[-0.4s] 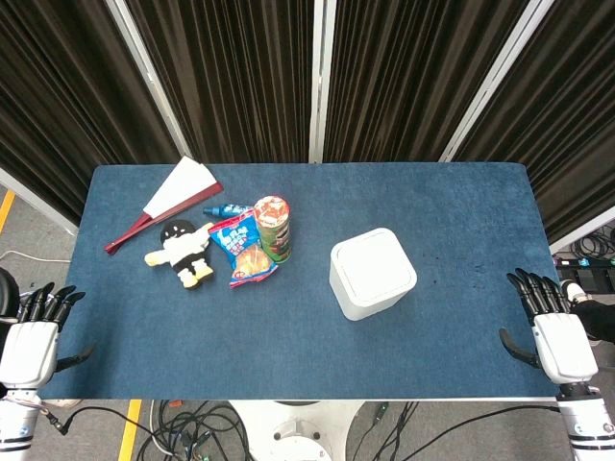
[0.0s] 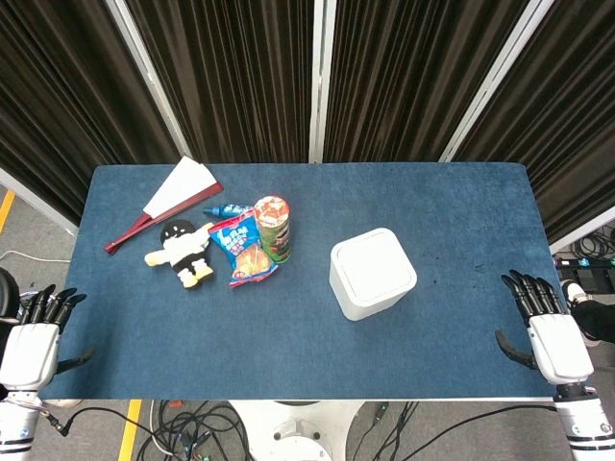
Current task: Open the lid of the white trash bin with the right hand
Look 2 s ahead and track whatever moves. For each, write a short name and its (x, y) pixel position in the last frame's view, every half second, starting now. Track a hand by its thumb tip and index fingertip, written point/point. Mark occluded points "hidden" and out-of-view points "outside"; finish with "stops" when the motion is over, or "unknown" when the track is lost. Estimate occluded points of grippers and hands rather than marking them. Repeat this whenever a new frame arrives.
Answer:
right hand: (497, 331)/(502, 276) (455, 321)/(440, 279) (415, 314)/(397, 283) (404, 311)/(387, 281) (447, 305)/(439, 255)

